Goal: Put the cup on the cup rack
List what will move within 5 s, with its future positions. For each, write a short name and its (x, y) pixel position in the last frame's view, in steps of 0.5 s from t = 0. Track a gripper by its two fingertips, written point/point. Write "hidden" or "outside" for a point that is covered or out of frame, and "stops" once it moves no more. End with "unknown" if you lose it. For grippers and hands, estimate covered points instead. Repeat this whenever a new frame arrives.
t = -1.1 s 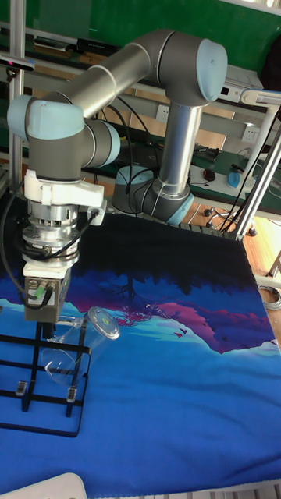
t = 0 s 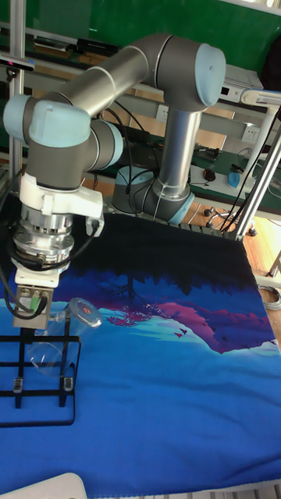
clear glass mug: (64, 336) (63, 338) (63, 341) (64, 342) stops
black metal cup rack: (37, 371) (37, 374) (37, 376) stops
robot gripper: (27, 344)/(33, 334) (40, 338)/(47, 327) (52, 333)/(61, 319) (59, 330)/(69, 315) (58, 332)/(70, 316) (78, 328)/(91, 313) (97, 324)/(112, 310) (118, 320)/(138, 310) (141, 321)/(156, 318) (148, 332)/(156, 332) (141, 341)/(148, 341)

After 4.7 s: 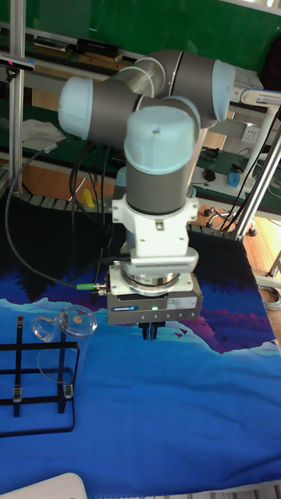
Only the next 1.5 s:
robot gripper: (146, 339)/(154, 339) (137, 341)/(145, 342) (128, 343)/(136, 344) (123, 345)/(131, 345)

